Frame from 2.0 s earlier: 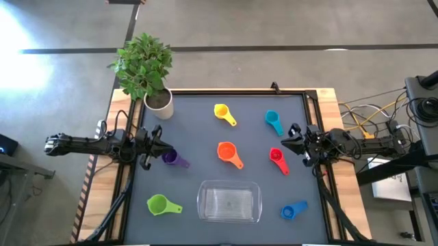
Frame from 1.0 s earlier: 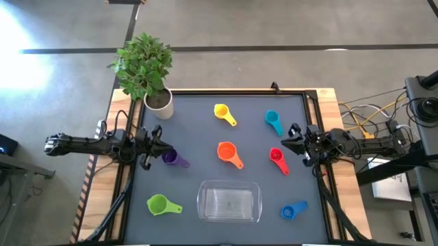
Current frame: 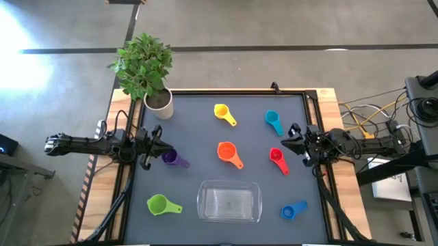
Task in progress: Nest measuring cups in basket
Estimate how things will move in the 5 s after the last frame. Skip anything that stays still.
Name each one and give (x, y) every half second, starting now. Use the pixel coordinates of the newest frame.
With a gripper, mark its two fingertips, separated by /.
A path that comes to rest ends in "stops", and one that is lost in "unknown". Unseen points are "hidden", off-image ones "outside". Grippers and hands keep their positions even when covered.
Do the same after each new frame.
robot's left gripper: (173, 148)/(173, 148) (173, 148)/(173, 148) (173, 148)/(173, 148) (173, 148)/(173, 148) (173, 148)/(173, 148) (173, 148)/(173, 148) (171, 147)/(171, 147) (164, 141)/(164, 141) (162, 134)/(162, 134) (179, 143)/(179, 143) (174, 161)/(174, 161)

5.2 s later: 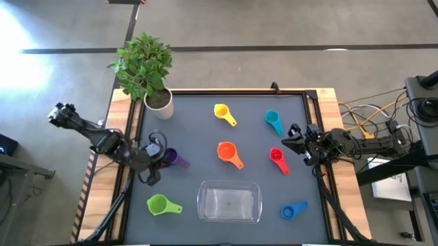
green measuring cup: (163, 205) (163, 205) (163, 205) (163, 204) (164, 204) (165, 203) (169, 194) (184, 173) (204, 157) (213, 154) (215, 152)
robot's left gripper: (171, 166)/(171, 166) (174, 170)/(175, 174) (175, 174)/(177, 181) (160, 186)/(162, 194) (158, 190)/(160, 197) (158, 191)/(160, 197) (159, 188)/(159, 188) (178, 160)/(178, 160) (201, 144)/(201, 144) (211, 145)/(211, 145) (211, 143)/(211, 143)
robot's right gripper: (278, 143)/(278, 143) (278, 140)/(278, 140) (278, 142)/(277, 142) (277, 143)/(277, 143) (277, 144)/(277, 143) (277, 146)/(277, 145) (277, 146)/(277, 145) (277, 140)/(277, 140) (261, 144)/(261, 144) (238, 142)/(238, 141) (237, 150)/(236, 148)

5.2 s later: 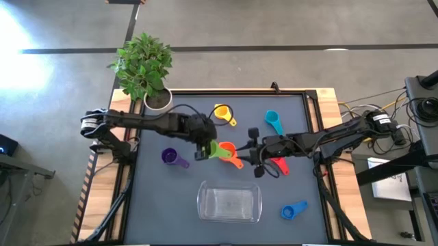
green measuring cup: (216, 150) (216, 149) (216, 148) (216, 147) (217, 146) (219, 145) (226, 142) (232, 138) (236, 137) (238, 137) (240, 136)
robot's left gripper: (211, 141)/(211, 141) (214, 136)/(215, 136) (213, 136)/(213, 136) (210, 138)/(210, 138) (211, 137)/(211, 137) (211, 137)/(211, 138) (204, 134)/(207, 140) (212, 131)/(214, 138) (220, 131)/(223, 138) (223, 135)/(226, 142) (232, 132)/(236, 140)
robot's right gripper: (237, 156)/(236, 150) (229, 155)/(230, 144) (221, 153)/(222, 143) (220, 151)/(221, 145) (223, 151)/(223, 146) (225, 151)/(225, 146) (233, 149)/(233, 149) (242, 145)/(242, 145) (248, 139)/(248, 139) stops

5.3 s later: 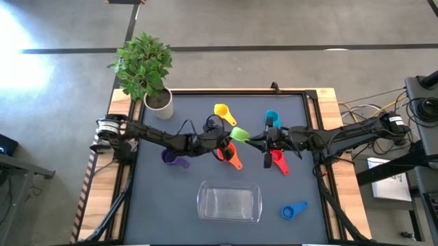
green measuring cup: (240, 135) (232, 146) (226, 154) stops
robot's left gripper: (235, 134)/(236, 135) (226, 137)/(226, 137) (221, 146)/(221, 146) (223, 143)/(223, 143) (223, 142)/(223, 143) (222, 138)/(223, 145) (222, 134)/(223, 143) (189, 145)/(191, 153) (167, 152)/(170, 160) (168, 158)/(169, 165) (170, 159)/(170, 160)
robot's right gripper: (246, 139)/(246, 139) (252, 139)/(253, 135) (255, 138)/(257, 132) (257, 141)/(258, 134) (258, 146)/(259, 140) stops

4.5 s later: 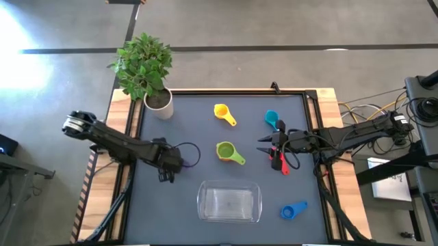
purple measuring cup: (174, 158) (174, 157) (200, 150) (225, 142) (227, 145) (228, 148) stops
robot's left gripper: (168, 158)/(169, 165) (170, 159)/(170, 160) (202, 150)/(202, 150) (220, 148)/(220, 148) (223, 152)/(223, 152) (223, 153)/(223, 154) (225, 147)/(223, 155) (225, 144)/(223, 153) (225, 142)/(223, 151) (220, 134)/(220, 143) (220, 135)/(220, 144)
robot's right gripper: (258, 147)/(258, 141) (258, 147)/(258, 141) (260, 147)/(260, 141) (267, 143)/(268, 137) (267, 145)/(267, 138) (267, 144)/(267, 137) (265, 136)/(267, 129) (261, 135)/(263, 128) (261, 135)/(263, 129) (262, 119)/(265, 114) (262, 117)/(265, 112)

